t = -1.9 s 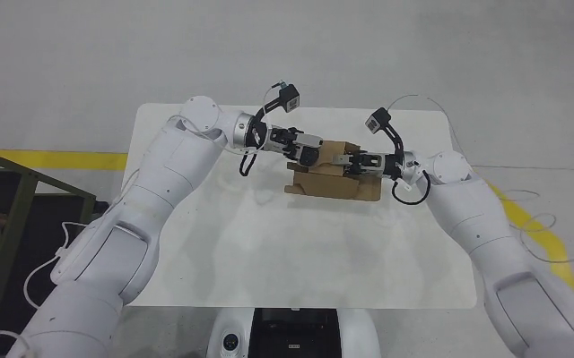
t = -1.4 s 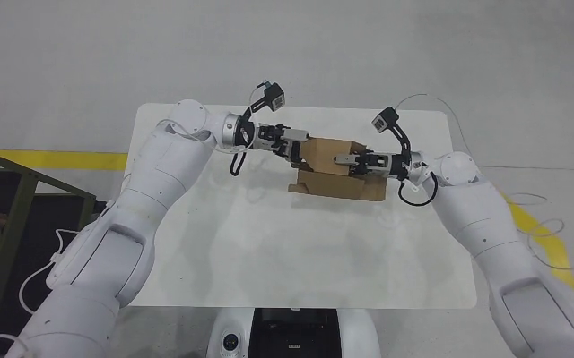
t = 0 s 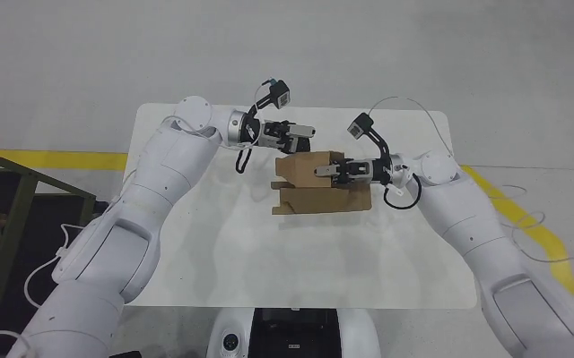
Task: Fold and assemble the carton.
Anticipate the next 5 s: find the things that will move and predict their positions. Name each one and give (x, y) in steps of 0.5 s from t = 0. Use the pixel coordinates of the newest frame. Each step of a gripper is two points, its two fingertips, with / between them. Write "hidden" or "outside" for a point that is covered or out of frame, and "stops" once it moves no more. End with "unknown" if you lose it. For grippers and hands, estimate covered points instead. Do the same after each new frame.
brown cardboard carton: (320, 183) (335, 165) (337, 156) (345, 147) (344, 141) (341, 139) (336, 138) (336, 139) (343, 152) (345, 159) (341, 162)
robot's left gripper: (310, 151)/(313, 132) (301, 146)/(304, 126) (307, 153)/(311, 136) (311, 156)/(315, 139) (318, 163)/(323, 147) (319, 160)/(325, 144) (316, 157)/(321, 140) (317, 159)/(322, 143) (303, 150)/(306, 131) (288, 150)/(290, 131) (299, 155)/(301, 135)
robot's right gripper: (314, 171)/(314, 171) (332, 154)/(332, 154) (336, 144)/(335, 145) (341, 134)/(341, 134) (343, 127)/(343, 127) (334, 133)/(334, 133) (330, 138)/(330, 138) (329, 138)/(329, 139) (336, 149)/(336, 149) (338, 157)/(337, 157) (334, 161)/(334, 161)

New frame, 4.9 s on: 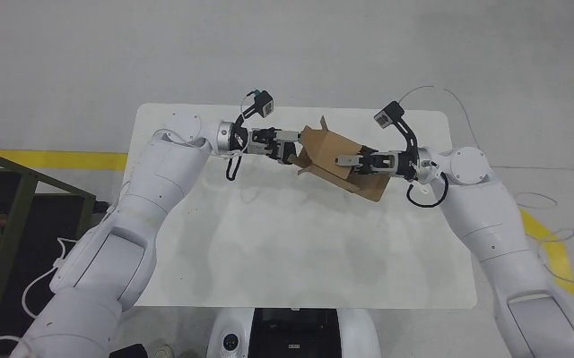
robot's left gripper: (296, 155)/(299, 136) (307, 155)/(304, 132) (312, 155)/(309, 132) (309, 153)/(306, 131) (307, 152)/(301, 130) (310, 152)/(304, 133) (312, 153)/(307, 137) (312, 152)/(311, 148) (317, 139)/(315, 156) (317, 136)/(313, 162) (310, 128)/(308, 160)

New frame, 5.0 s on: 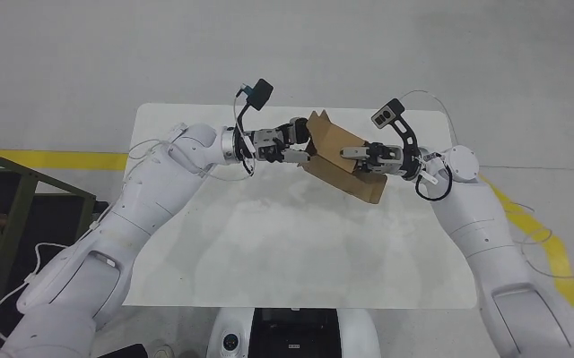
brown cardboard carton: (343, 158) (345, 159) (347, 160) (348, 161) (346, 168) (350, 166) (345, 170) stops
robot's left gripper: (310, 128)/(308, 160) (297, 117)/(298, 161) (277, 110)/(286, 165) (276, 108)/(285, 164) (281, 130)/(287, 184) (286, 158)/(280, 218) (305, 156)/(296, 218) (318, 157)/(306, 219) (320, 153)/(308, 216) (317, 150)/(307, 212) (315, 148)/(306, 208)
robot's right gripper: (340, 153)/(340, 153) (342, 156)/(341, 156) (342, 158)/(341, 158) (344, 154)/(344, 155) (338, 167)/(338, 168) (343, 163)/(343, 163) (341, 167)/(341, 167) (340, 170)/(340, 170) stops

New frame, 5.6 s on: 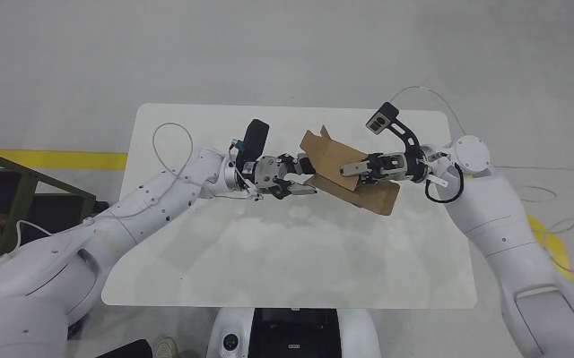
brown cardboard carton: (347, 172) (349, 172) (349, 173) (348, 175) (349, 175) (347, 177) (344, 179) (343, 180) (341, 188) (334, 205) (333, 208)
robot's left gripper: (321, 163)/(316, 192) (322, 165)/(319, 185) (318, 160)/(315, 184) (316, 158)/(314, 176) (314, 157)/(313, 164) (316, 152)/(313, 179) (315, 150)/(310, 188) (311, 140)/(306, 185) (285, 117)/(286, 172) (285, 119)/(293, 157) (291, 137)/(296, 155)
robot's right gripper: (340, 172)/(340, 172) (341, 173)/(341, 173) (342, 173)/(342, 174) (339, 178)/(339, 178) (338, 181)/(337, 181) (337, 182)/(337, 182) (337, 184)/(337, 184) (337, 184)/(337, 184) (333, 193)/(333, 193) (324, 214)/(323, 215) (323, 218)/(323, 218)

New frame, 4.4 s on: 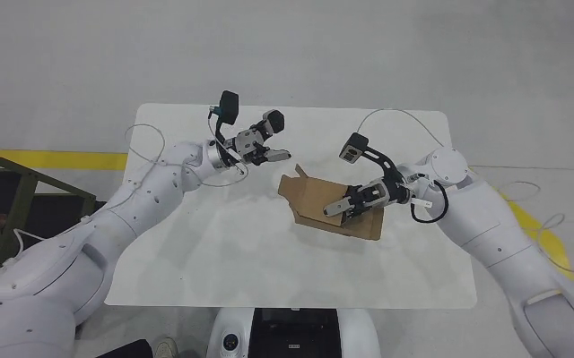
brown cardboard carton: (334, 205) (333, 208) (334, 207) (335, 203) (336, 202) (335, 200) (340, 192) stops
robot's left gripper: (282, 116)/(289, 157) (289, 135)/(295, 154) (297, 149)/(301, 165) (301, 161)/(300, 180) (306, 168)/(304, 191) (309, 166)/(307, 190) (295, 162)/(291, 181) (298, 169)/(295, 191) (309, 173)/(307, 196) (302, 165)/(301, 187) (286, 154)/(284, 179)
robot's right gripper: (324, 213)/(324, 213) (323, 217)/(323, 217) (324, 215)/(324, 215) (326, 210)/(325, 210) (325, 207)/(325, 207) (325, 207)/(325, 207) (335, 195)/(335, 195) (331, 196)/(331, 196) (327, 199)/(327, 199) (332, 194)/(332, 194) (334, 193)/(333, 194)

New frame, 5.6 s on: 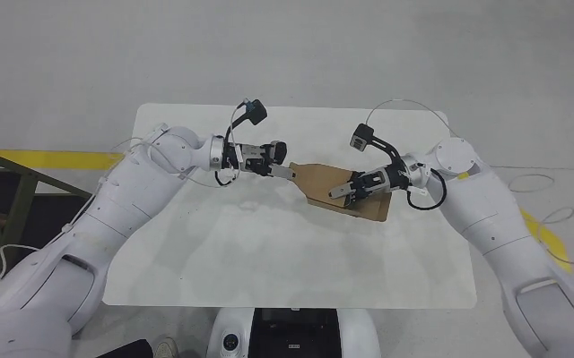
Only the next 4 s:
robot's left gripper: (286, 153)/(294, 176) (282, 152)/(291, 170) (291, 158)/(298, 175) (292, 153)/(299, 170) (298, 156)/(305, 174) (306, 164)/(311, 183) (284, 144)/(288, 161) (290, 156)/(296, 179) (288, 157)/(296, 176)

